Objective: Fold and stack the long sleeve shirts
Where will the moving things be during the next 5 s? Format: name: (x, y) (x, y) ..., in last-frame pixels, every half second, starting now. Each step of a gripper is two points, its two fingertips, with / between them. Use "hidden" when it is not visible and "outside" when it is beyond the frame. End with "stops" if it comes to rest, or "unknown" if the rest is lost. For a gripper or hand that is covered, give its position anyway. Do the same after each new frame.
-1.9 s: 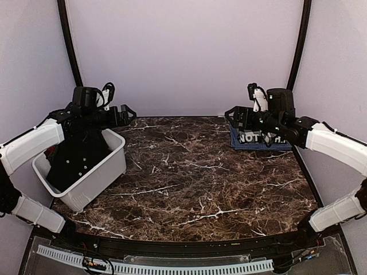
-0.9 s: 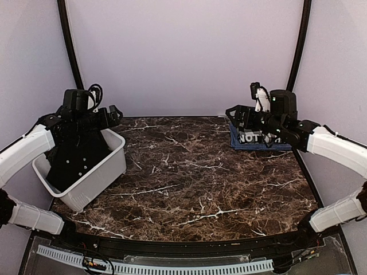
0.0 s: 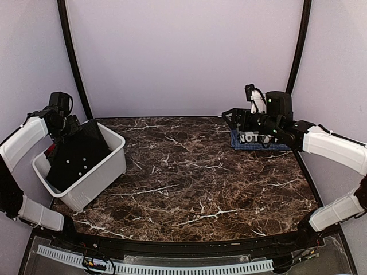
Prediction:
black long sleeve shirt: (77, 159) (77, 159) (114, 138) (151, 118) (184, 106) (194, 139) (192, 163) stops
left gripper: (80, 128)/(76, 133) (79, 131)/(75, 135) (114, 102)/(111, 105) (149, 73)/(148, 76) (179, 52)/(179, 55) (186, 70)/(186, 73) (176, 106)/(168, 115) (165, 120)/(160, 126) (153, 132)/(152, 135) (157, 154)/(156, 159) (164, 162)/(163, 168)
right gripper: (221, 113)/(222, 117) (221, 115)/(222, 117) (223, 112)/(223, 115) (224, 109)/(225, 112) (225, 108)/(225, 111) (222, 116)/(223, 119) (214, 137)/(215, 140) (195, 151)/(198, 157) (175, 165)/(179, 172) (175, 177)/(182, 184) (188, 173)/(192, 179)

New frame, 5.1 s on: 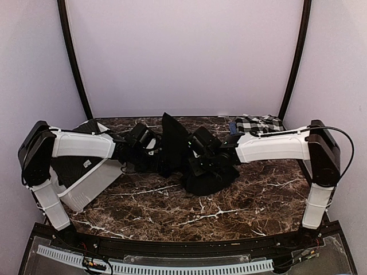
black long sleeve shirt: (193, 161) (193, 160) (194, 157) (193, 156) (191, 157) (195, 159) (200, 161) (203, 163) (206, 166) (200, 164) (194, 154)
left gripper: (167, 163)/(165, 169) (171, 159)/(169, 164) (172, 153)/(171, 157) (177, 152)/(176, 156) (173, 140)/(172, 143) (168, 143)/(167, 147) (163, 153)/(163, 156) (173, 160)/(172, 164) (183, 167)/(181, 171) (152, 150)/(150, 153) (126, 100)/(125, 103)
right gripper: (192, 171)/(196, 175) (195, 167)/(198, 171) (197, 161)/(200, 165) (198, 154)/(201, 158) (204, 148)/(207, 152) (221, 141)/(223, 145) (241, 133)/(242, 137) (240, 135)/(242, 139) (238, 137)/(241, 141) (245, 145)/(247, 149) (250, 152)/(252, 156)

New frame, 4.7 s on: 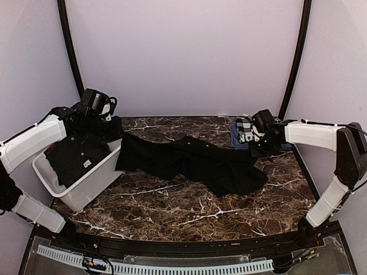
black long sleeve shirt: (195, 163) (193, 146) (184, 142) (193, 158) (196, 162) (196, 159) (196, 149) (210, 147) (215, 144) (217, 144) (217, 142)
left gripper: (126, 133)/(125, 136) (125, 70)/(125, 73) (138, 49)/(138, 52) (189, 101)/(187, 103) (210, 117)/(208, 119) (219, 117)/(218, 120) (207, 100)/(204, 107) (179, 121)/(177, 126) (172, 139)/(171, 143) (172, 140)/(171, 144) (173, 131)/(173, 135)
right gripper: (249, 152)/(251, 156) (252, 151)/(254, 155) (231, 149)/(233, 152) (217, 139)/(219, 145) (214, 133)/(215, 140) (213, 129)/(214, 137) (227, 114)/(228, 119) (248, 89)/(248, 93) (252, 85)/(252, 89) (254, 85)/(254, 89) (256, 84)/(256, 88)

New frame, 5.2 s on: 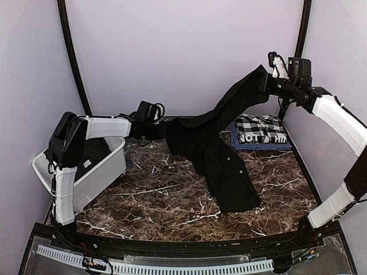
black long sleeve shirt: (217, 140) (201, 128) (188, 110) (195, 139) (199, 155) (196, 158) (191, 161) stops
white plastic bin: (81, 167) (81, 167) (81, 167) (81, 167) (81, 167) (81, 167) (81, 167) (80, 165) (79, 157) stops
left gripper: (171, 128)/(171, 132) (149, 86)/(149, 89) (131, 43)/(131, 47) (159, 88)/(159, 90) (175, 113)/(173, 116) (173, 114)/(171, 117) (170, 119)/(167, 123) (152, 144)/(149, 150) (138, 139)/(133, 143) (146, 142)/(142, 146) (145, 154)/(142, 158)
right gripper: (257, 81)/(257, 85) (271, 59)/(270, 63) (304, 20)/(303, 24) (281, 67)/(281, 71) (268, 93)/(269, 97) (257, 105)/(258, 109) (236, 122)/(237, 126) (230, 131)/(231, 135) (227, 137)/(228, 141) (227, 138)/(228, 142) (232, 134)/(233, 138)

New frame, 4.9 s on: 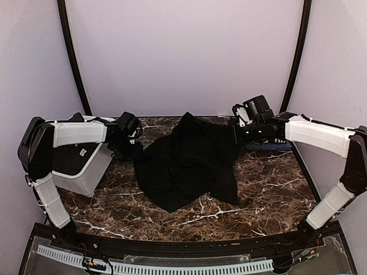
black long sleeve shirt: (190, 162) (192, 161) (193, 157) (192, 150) (189, 152) (188, 153) stops
left gripper: (144, 154)/(141, 159) (147, 153)/(144, 157) (147, 141)/(144, 145) (144, 111)/(141, 114) (150, 110)/(148, 112) (156, 106)/(153, 112) (160, 98)/(160, 107) (156, 116)/(155, 124) (156, 141)/(153, 152) (176, 186)/(170, 197) (189, 195)/(180, 205)
right gripper: (231, 134)/(232, 138) (235, 133)/(236, 137) (246, 126)/(247, 130) (268, 108)/(269, 112) (261, 114)/(263, 118) (244, 122)/(246, 129) (234, 134)/(236, 143) (231, 150)/(233, 160) (220, 181)/(225, 194) (206, 193)/(213, 204) (205, 194)/(212, 205)

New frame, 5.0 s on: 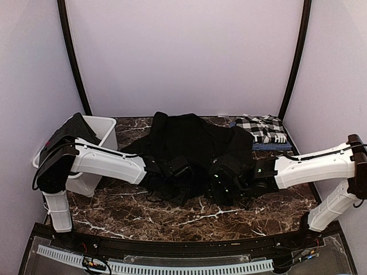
black long sleeve shirt: (190, 155) (190, 155) (190, 156) (188, 165) (186, 175) (185, 176) (184, 176) (184, 176) (185, 176) (186, 175) (192, 172)
left gripper: (190, 196)/(181, 206) (185, 199)/(182, 203) (173, 197)/(170, 201) (149, 203)/(145, 206) (131, 207)/(127, 211) (147, 177)/(140, 182) (163, 158)/(155, 164) (166, 155)/(160, 160) (164, 155)/(160, 159) (168, 154)/(164, 158) (177, 153)/(172, 157)
right gripper: (205, 194)/(212, 205) (209, 201)/(215, 207) (220, 192)/(224, 197) (235, 190)/(238, 196) (232, 197)/(236, 209) (217, 199)/(223, 209) (207, 206)/(213, 214) (211, 212)/(216, 217) (228, 206)/(231, 210) (248, 193)/(251, 197) (263, 183)/(266, 190)

